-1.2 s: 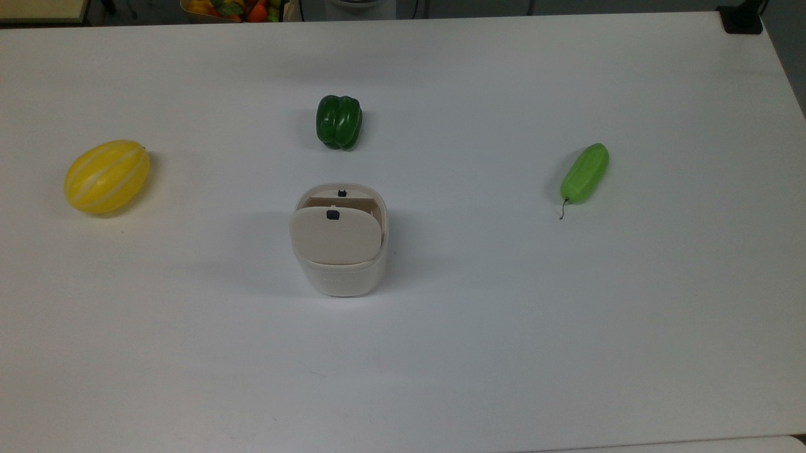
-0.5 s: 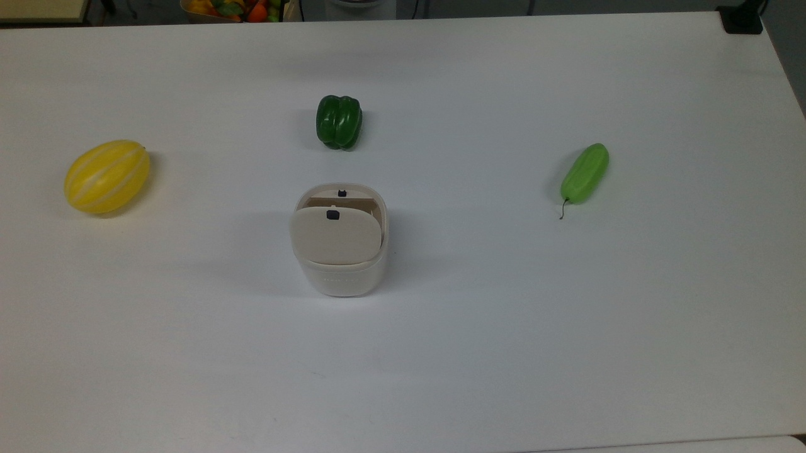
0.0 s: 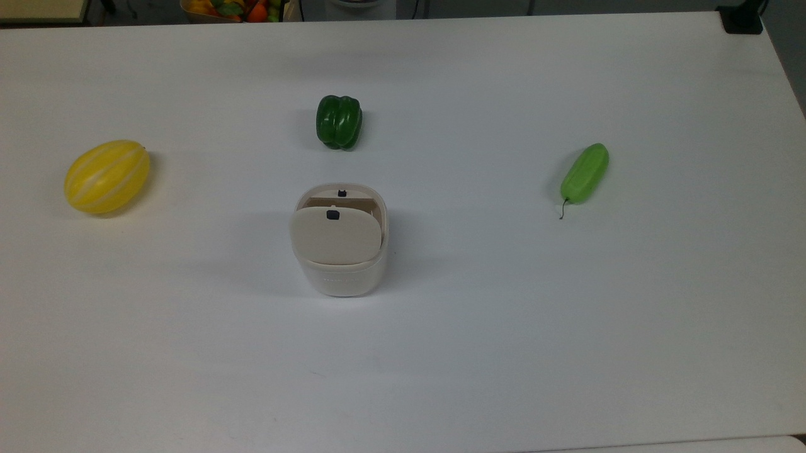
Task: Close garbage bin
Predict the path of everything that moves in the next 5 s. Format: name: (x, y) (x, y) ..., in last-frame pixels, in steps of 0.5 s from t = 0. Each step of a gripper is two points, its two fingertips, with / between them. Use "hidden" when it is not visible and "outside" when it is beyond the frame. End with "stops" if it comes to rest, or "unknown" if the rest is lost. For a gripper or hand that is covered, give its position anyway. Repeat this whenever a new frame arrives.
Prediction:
gripper: outside outside outside outside outside (213, 30)/(214, 30) (212, 100)/(212, 100) (283, 142)/(284, 142) (329, 198)/(330, 198) (335, 226)/(336, 226) (333, 224)/(334, 224)

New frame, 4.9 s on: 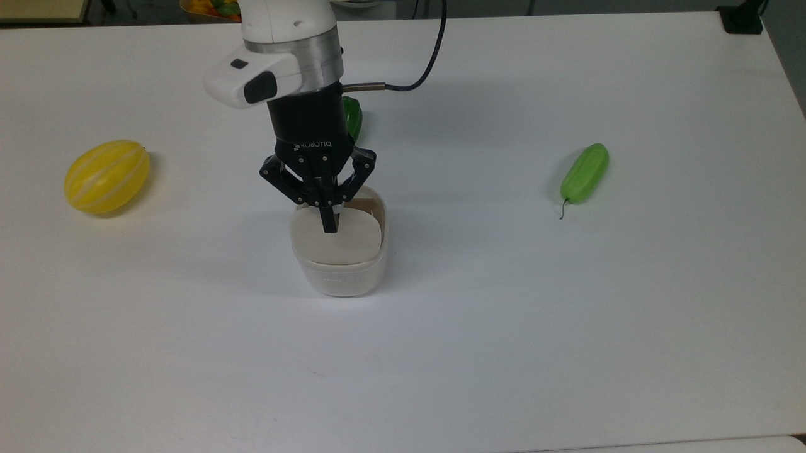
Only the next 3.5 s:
gripper: (334, 229)/(334, 229) (337, 204)/(337, 204) (341, 203)/(341, 203) (343, 210)/(344, 210) (344, 210)/(344, 210) (316, 131)/(318, 130) (251, 24)/(305, 28) outside

